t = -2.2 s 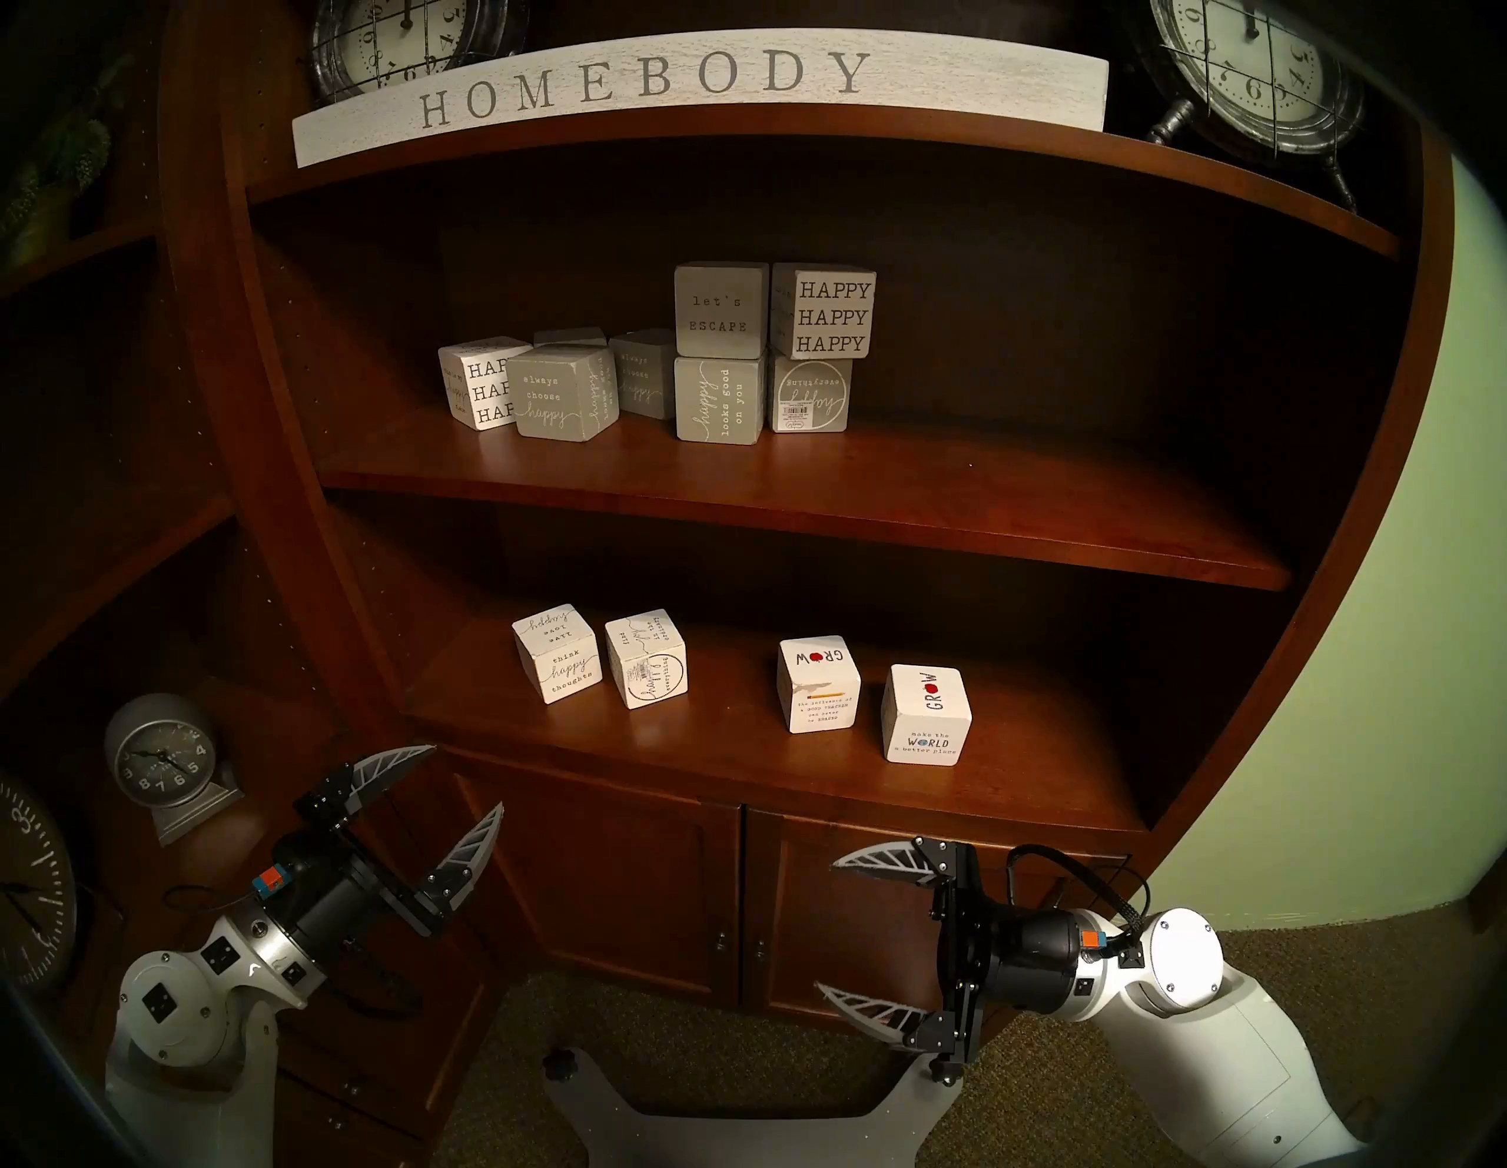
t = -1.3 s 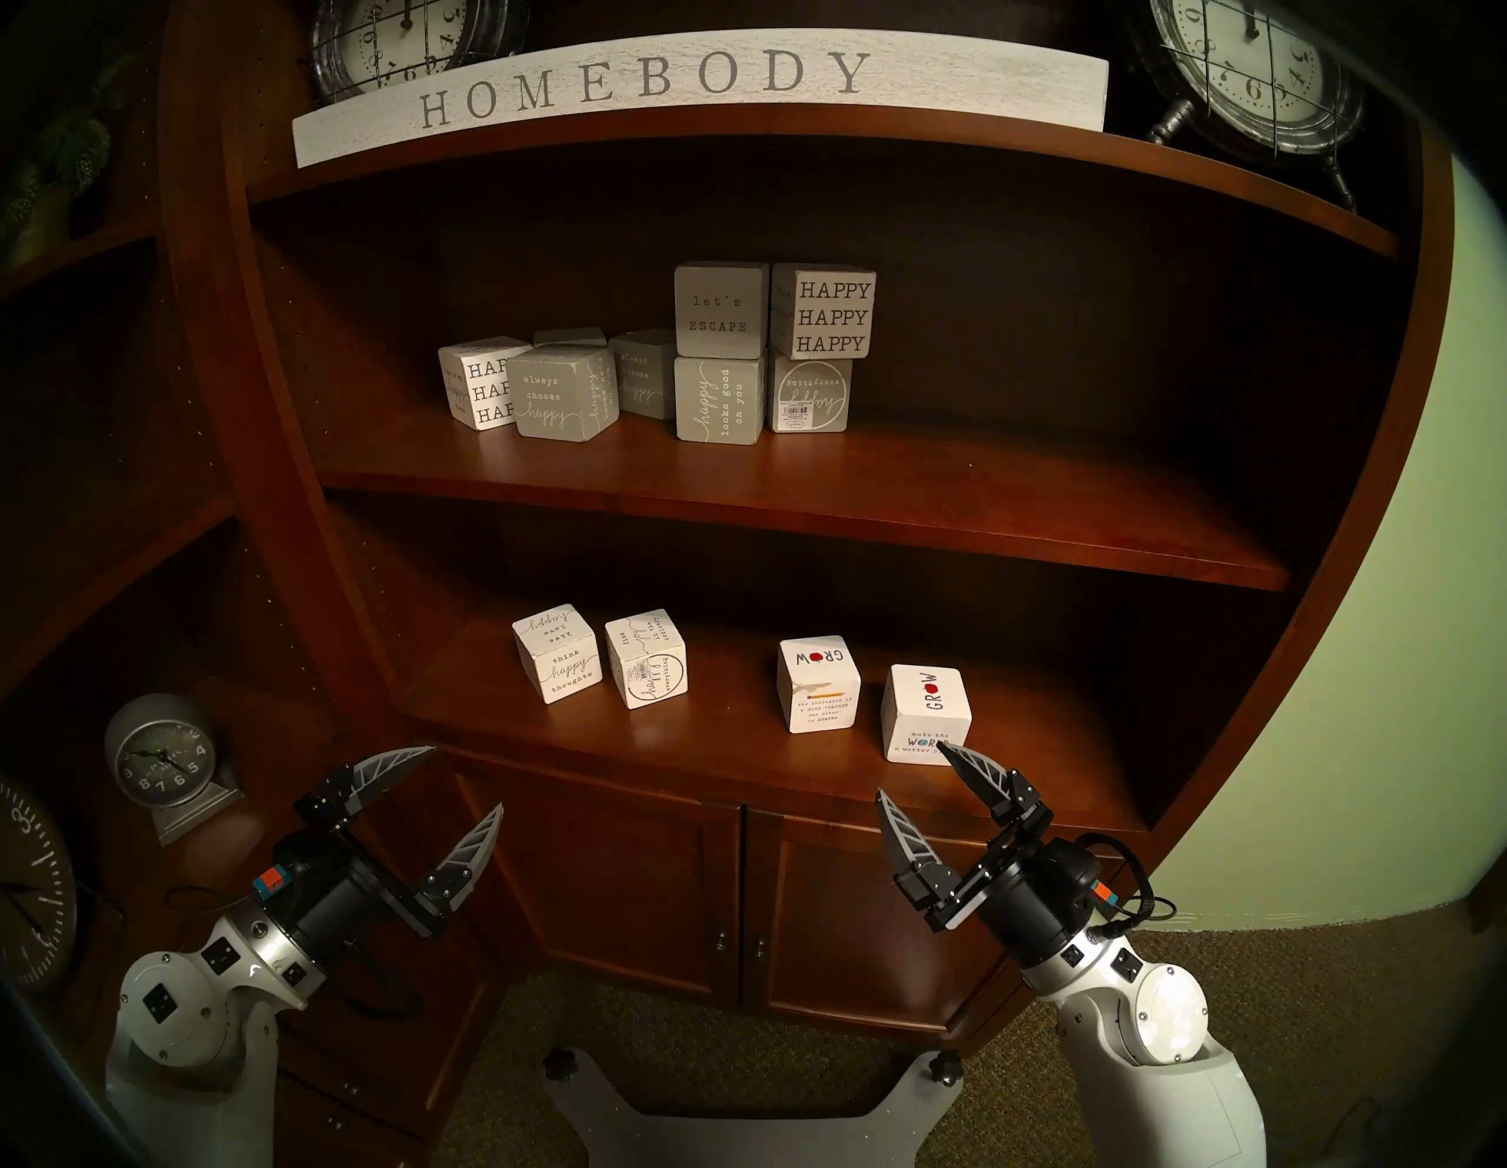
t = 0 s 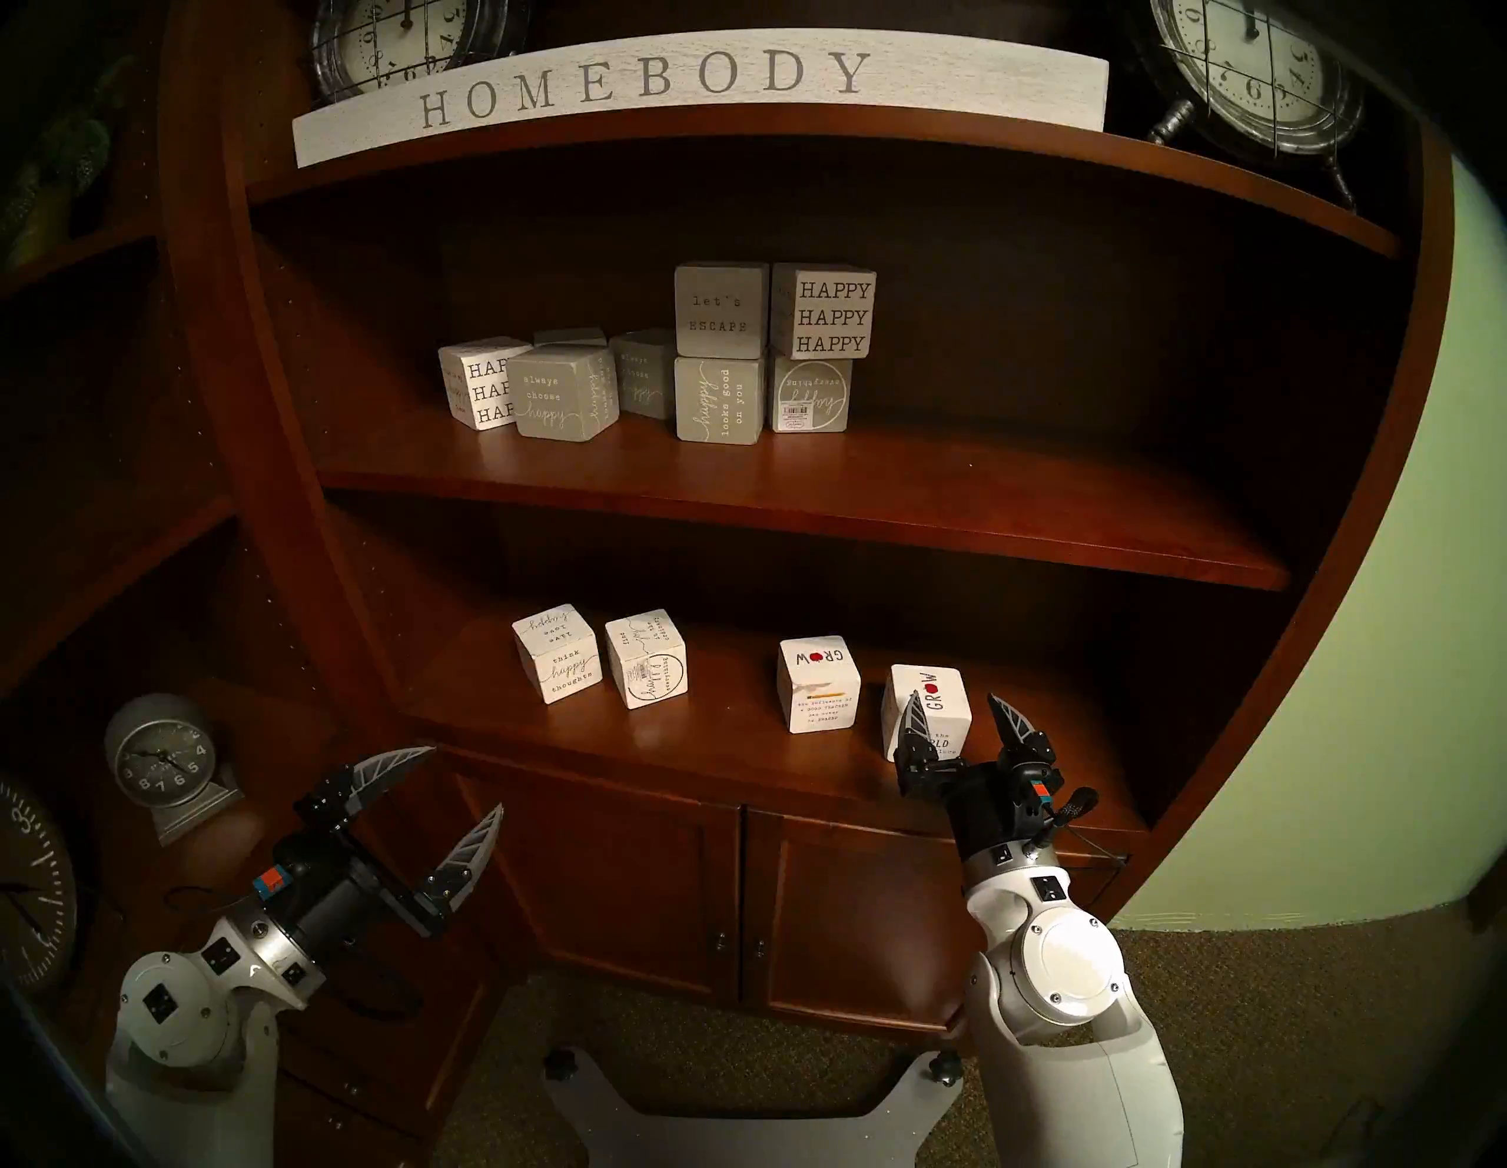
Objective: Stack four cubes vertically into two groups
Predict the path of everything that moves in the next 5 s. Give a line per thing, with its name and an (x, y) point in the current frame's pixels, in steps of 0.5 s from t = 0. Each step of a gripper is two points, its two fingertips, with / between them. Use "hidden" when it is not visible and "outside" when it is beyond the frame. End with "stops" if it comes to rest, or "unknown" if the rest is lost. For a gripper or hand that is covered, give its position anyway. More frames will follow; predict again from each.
white GROW cube: (925, 714) (925, 714) (925, 714) (926, 713) (928, 711) (928, 711) (925, 711) (923, 711) (928, 709) (940, 711) (951, 687)

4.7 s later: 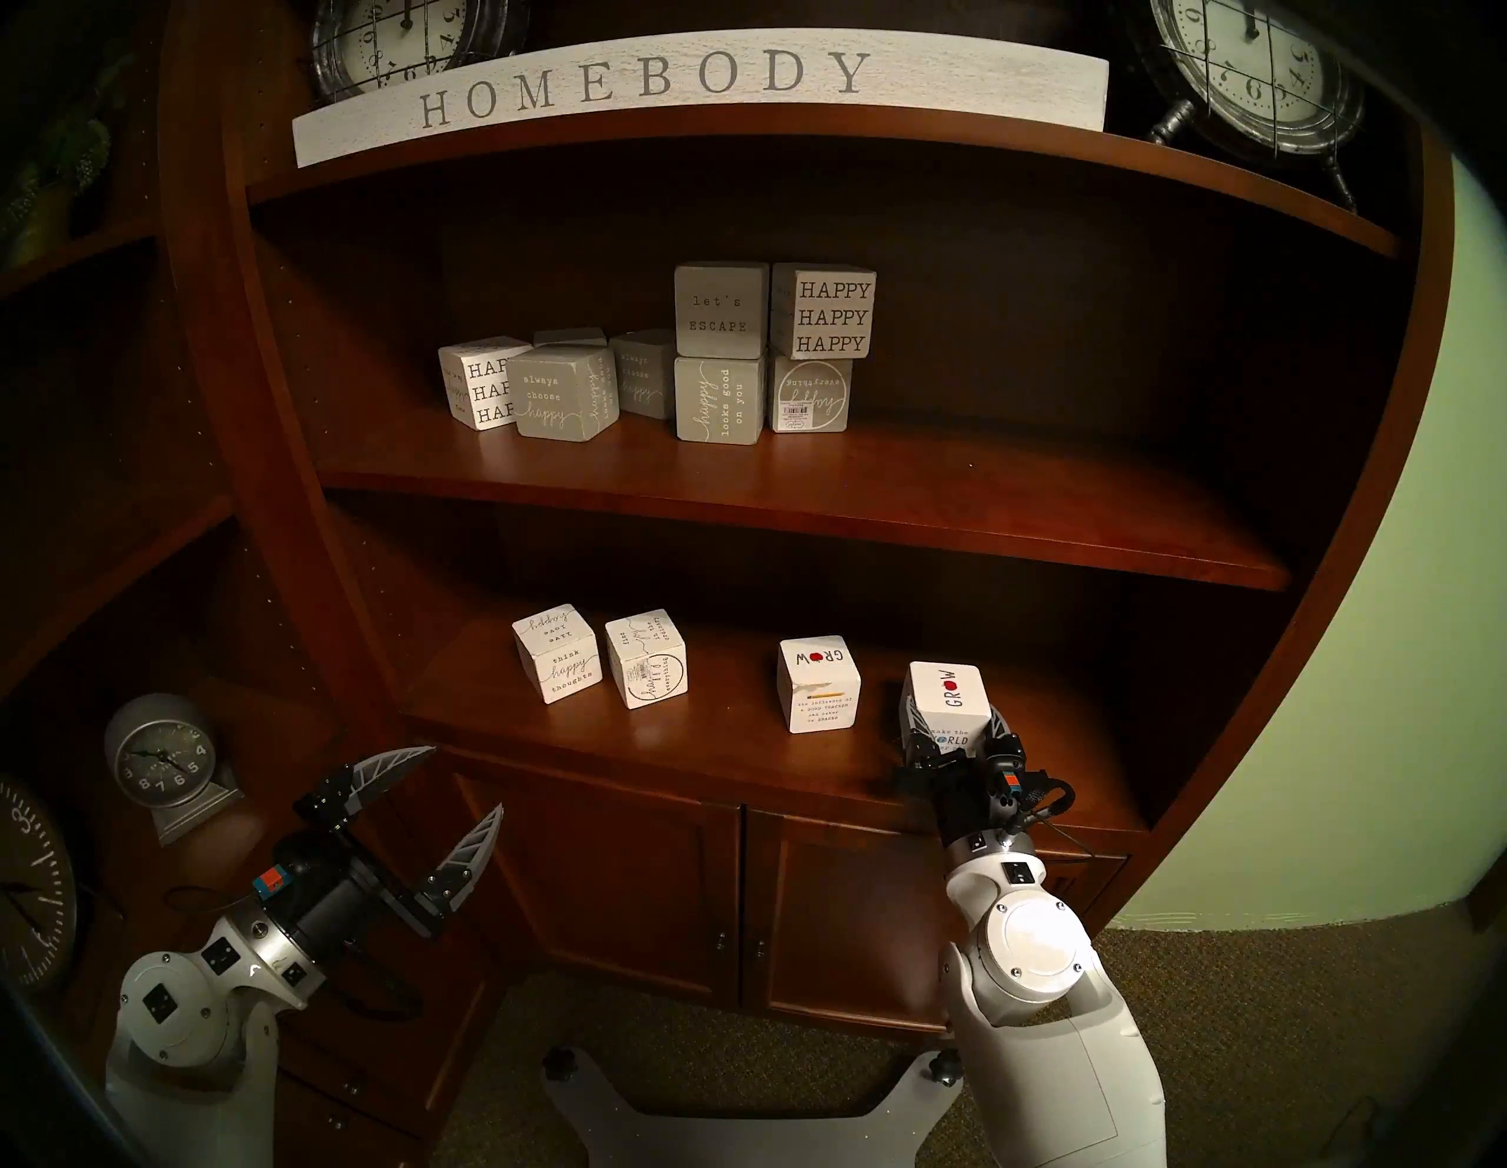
white GROW cube: (944, 711) (956, 671) (907, 643) (873, 633) (848, 626) (836, 626) (828, 629) stops
robot's right gripper: (969, 698)/(916, 696) (987, 664)/(937, 664) (934, 626)/(888, 629) (890, 612)/(844, 614) (872, 605)/(828, 607) (861, 605)/(817, 608) (850, 610)/(806, 613) (848, 611)/(804, 614) (848, 609)/(798, 610) (847, 612)/(789, 615) (853, 615)/(785, 619)

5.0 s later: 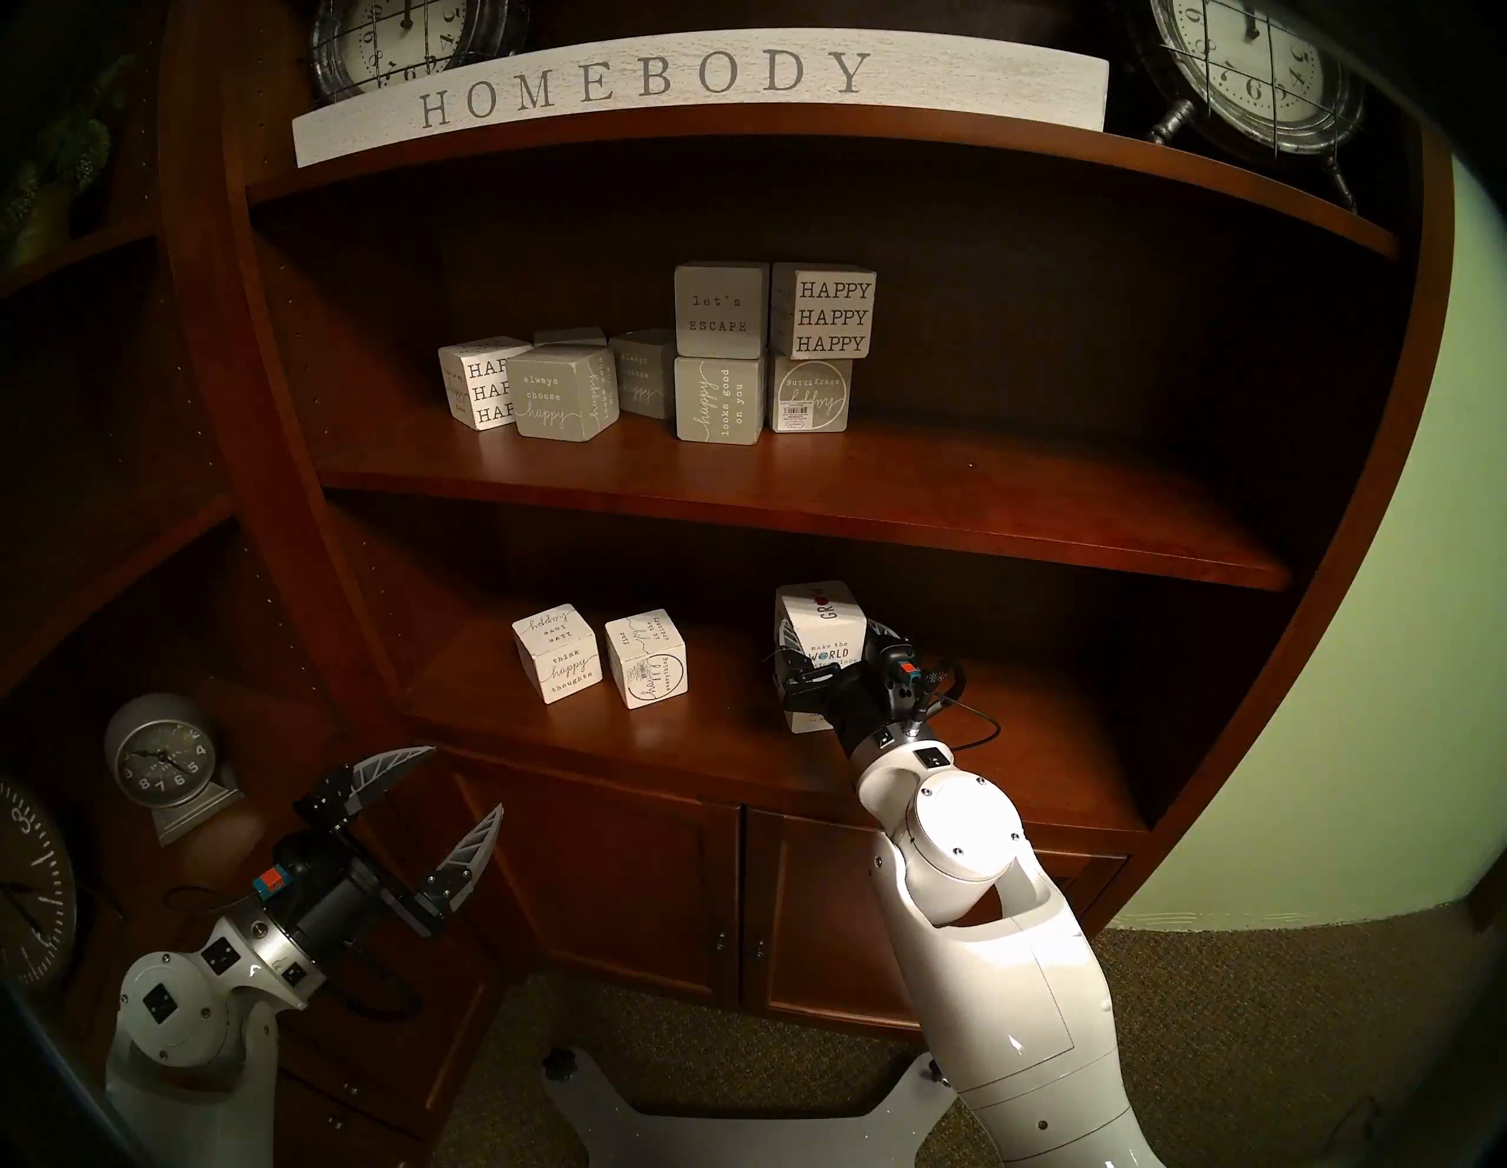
robot's left gripper: (436, 746)/(504, 800) (437, 746)/(504, 800) (437, 746)/(504, 800) (437, 746)/(504, 800) (437, 746)/(504, 800) (436, 746)/(504, 800) (436, 746)/(504, 800) (436, 747)/(504, 800) (436, 746)/(504, 800) (436, 746)/(504, 800) (500, 727)/(567, 778)
robot's right gripper: (853, 615)/(785, 619) (863, 615)/(795, 620) (860, 617)/(793, 622) (860, 625)/(792, 630) (863, 618)/(794, 624) (872, 603)/(799, 610) (876, 608)/(802, 629) (879, 718)/(817, 768) (886, 755)/(834, 817) (883, 746)/(830, 808) (883, 744)/(830, 806)

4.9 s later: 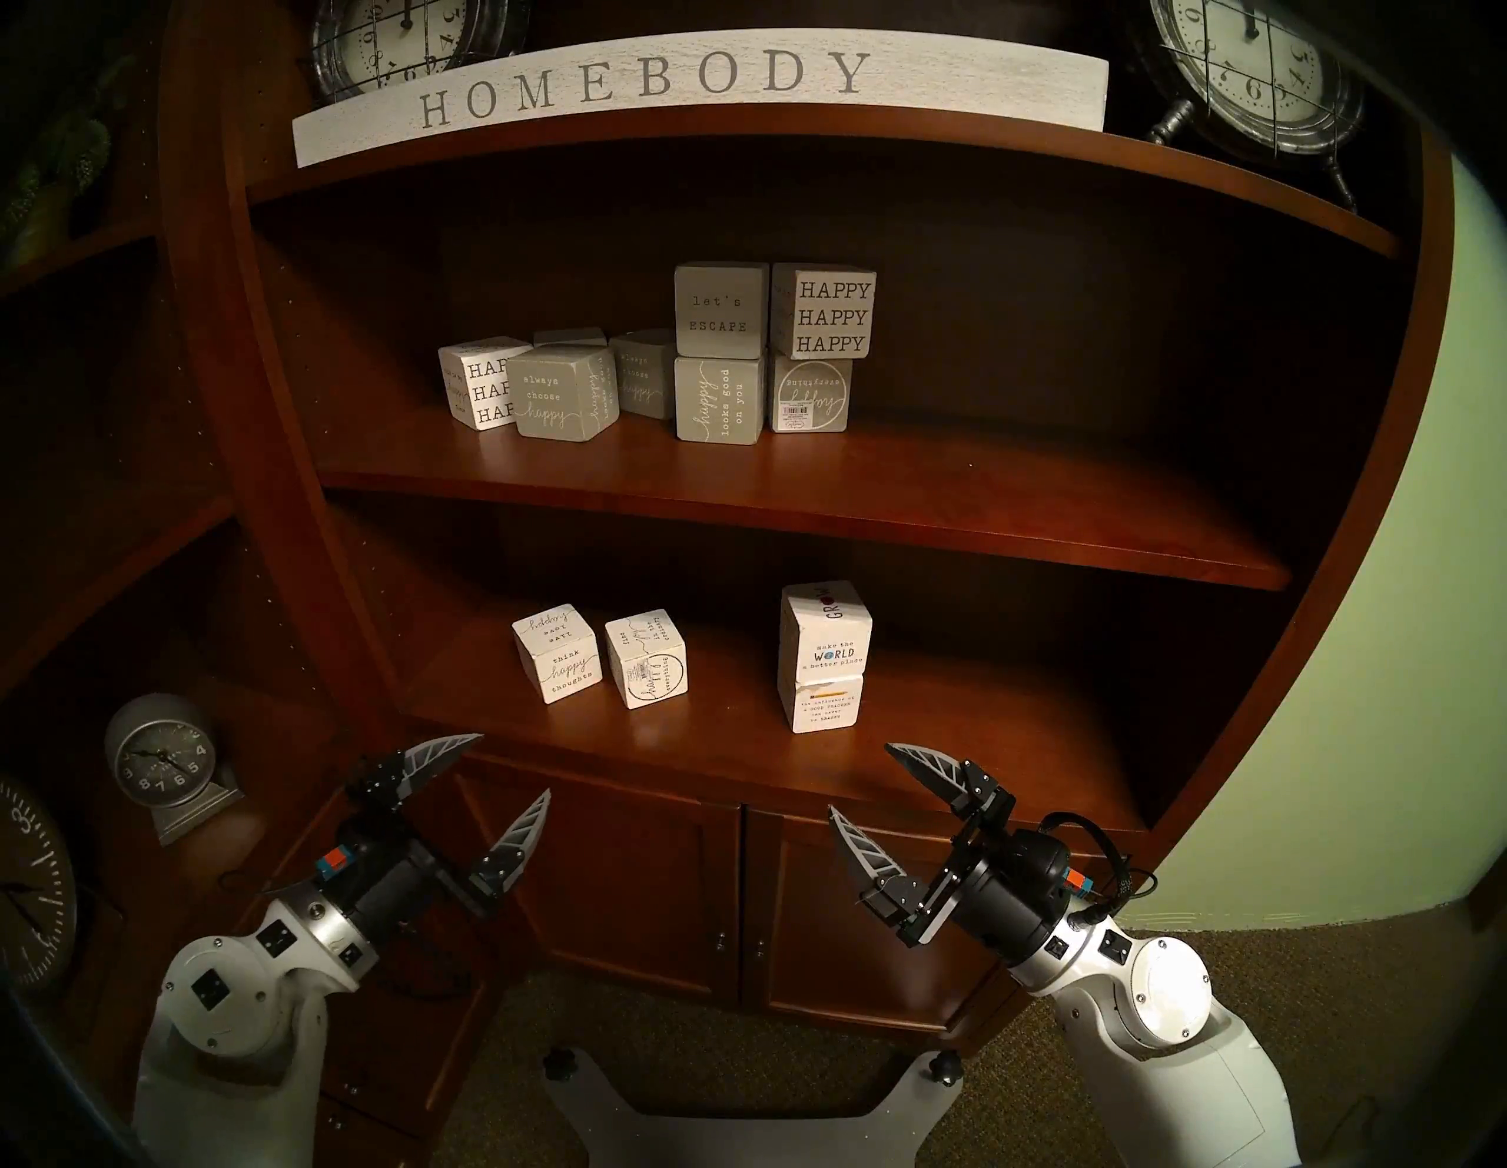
robot's left gripper: (481, 735)/(548, 786) (514, 697)/(577, 743) (540, 664)/(599, 712) (580, 655)/(640, 705) (585, 653)/(644, 697) (562, 634)/(617, 678) (535, 611)/(590, 652) (520, 620)/(576, 655) (505, 624)/(563, 653) (516, 634)/(572, 659) (523, 639)/(578, 662)

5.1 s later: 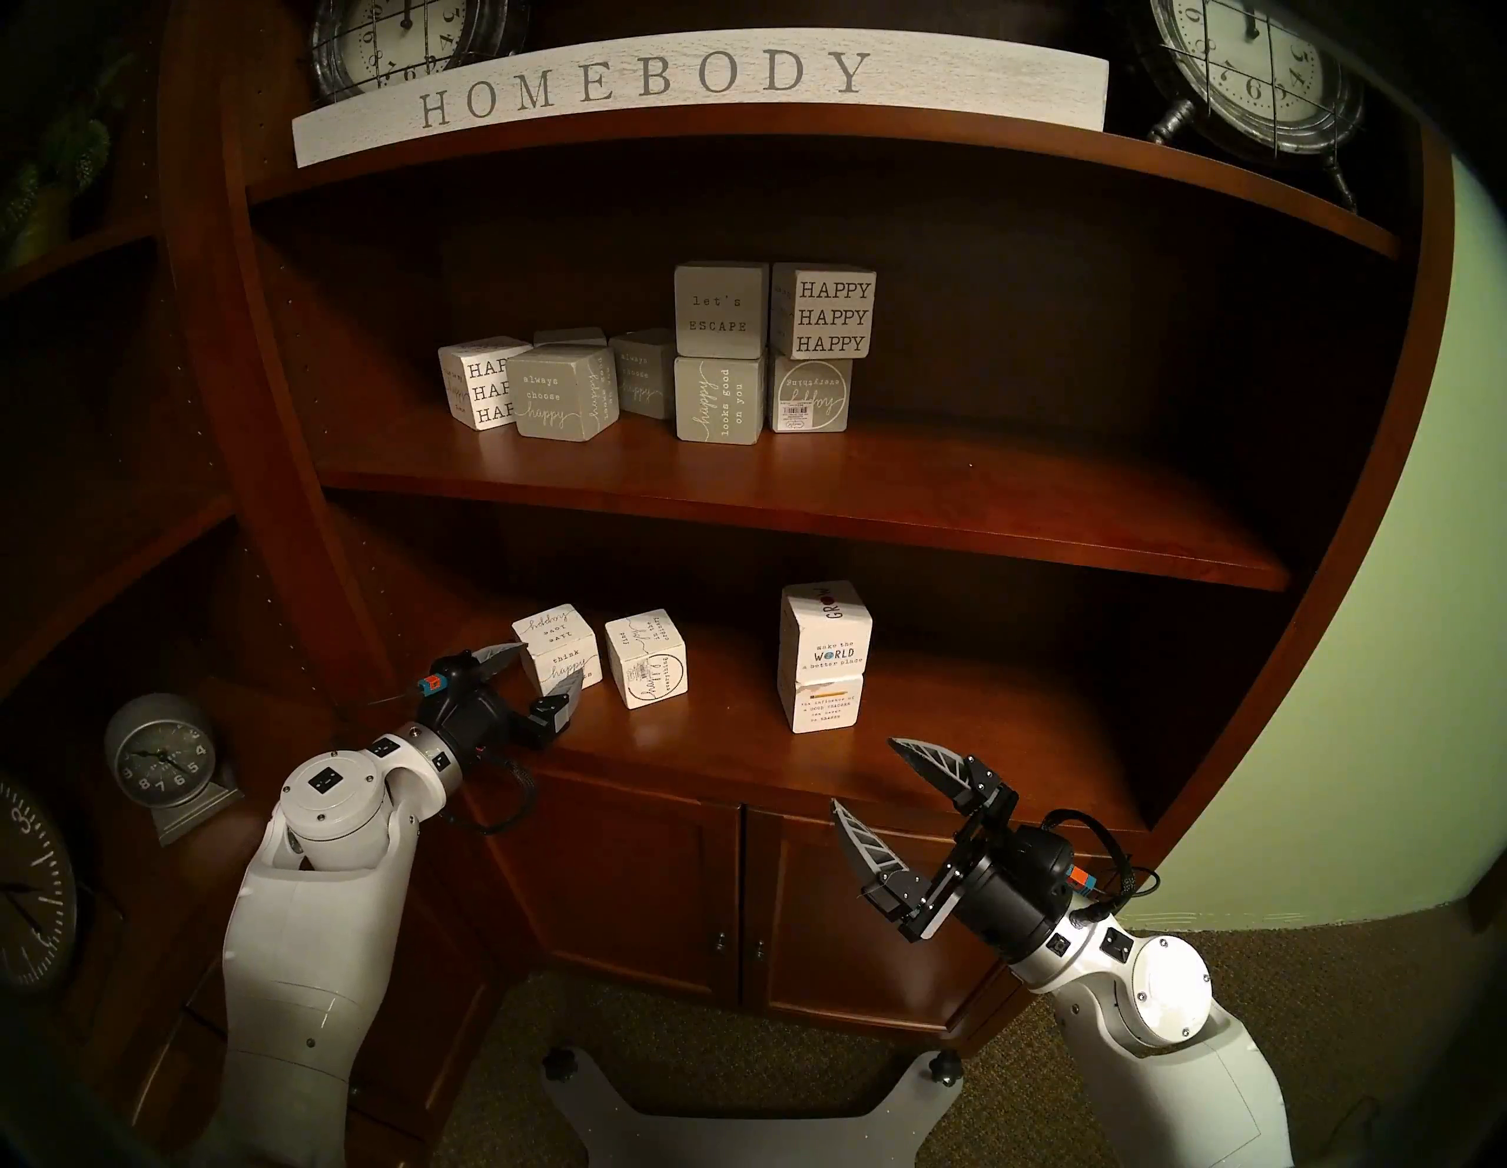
robot's left gripper: (526, 642)/(581, 665) (531, 650)/(586, 672) (559, 653)/(614, 677) (540, 635)/(599, 663) (536, 627)/(595, 653) (527, 611)/(586, 637) (527, 617)/(585, 640) (528, 623)/(584, 643) (529, 627)/(584, 645) (532, 626)/(578, 642) (523, 611)/(563, 628)

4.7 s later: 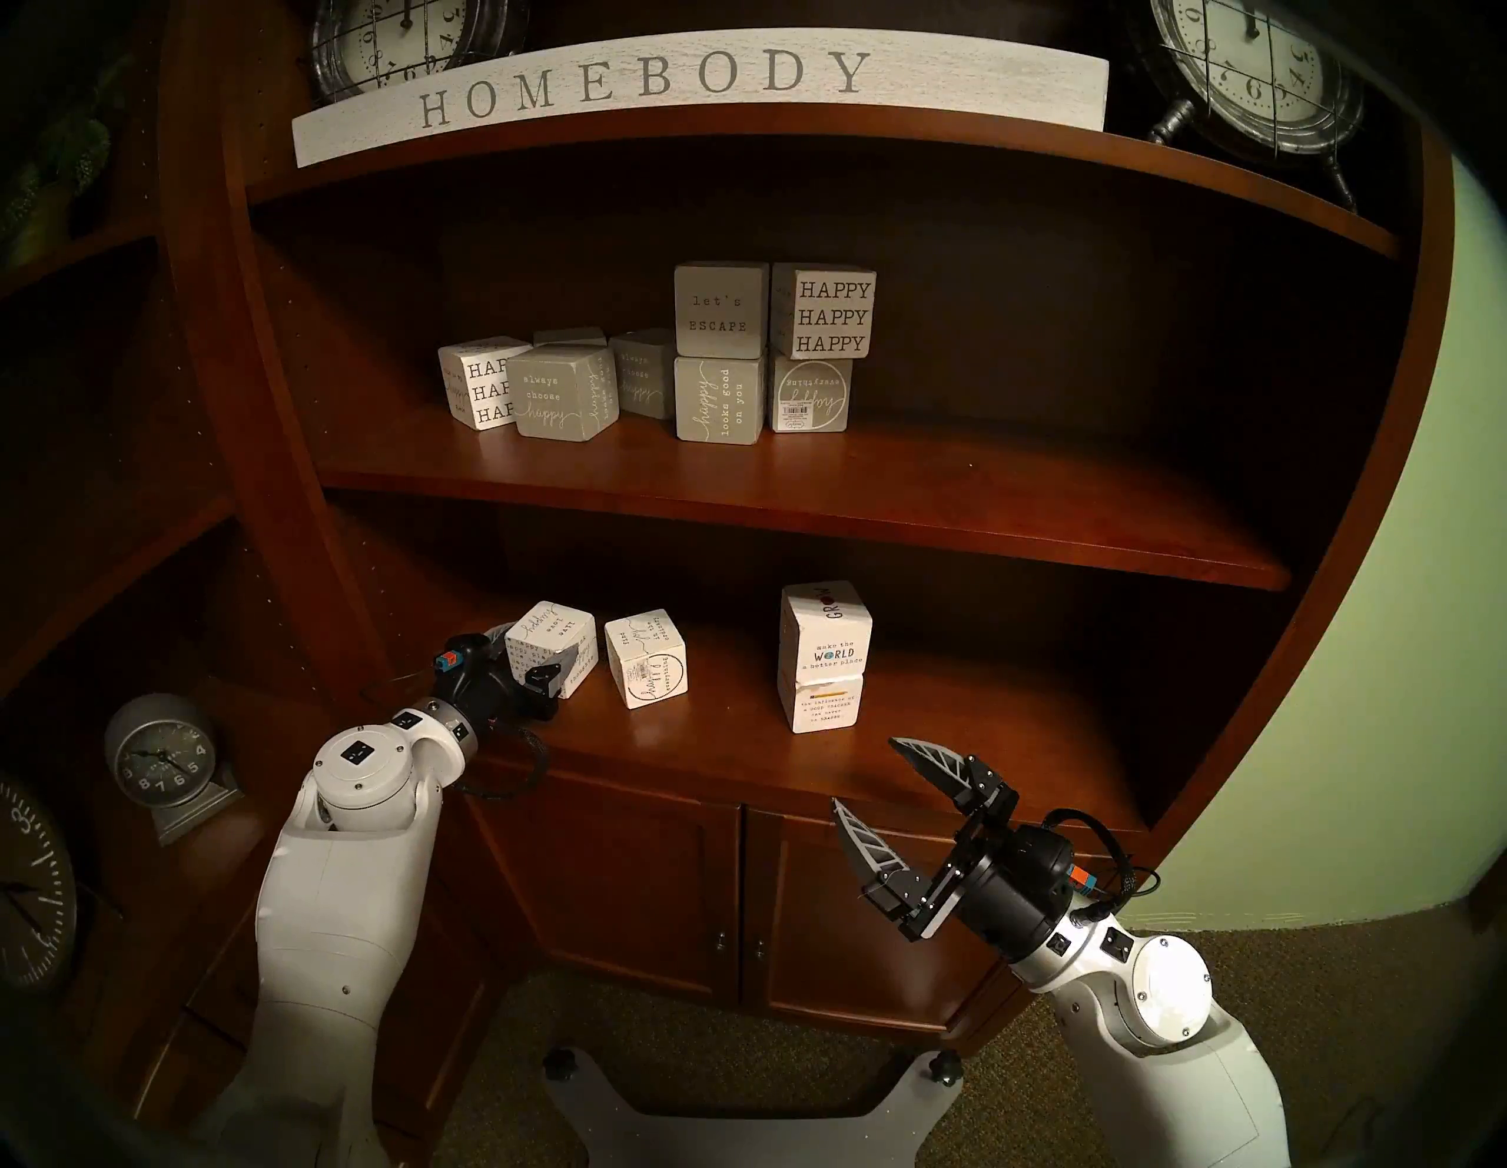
white cube with grey script: (551, 648) (563, 631) (575, 614) (592, 609) (613, 612) (623, 612) (627, 609) (630, 608) (632, 609) stops
robot's left gripper: (530, 625)/(571, 639) (522, 595)/(562, 615) (539, 579)/(576, 603) (575, 579)/(610, 607) (593, 579)/(626, 609) (604, 580)/(634, 610) (603, 575)/(632, 605) (612, 573)/(640, 603) (613, 575)/(640, 605) (615, 576)/(641, 607) (626, 574)/(651, 606)

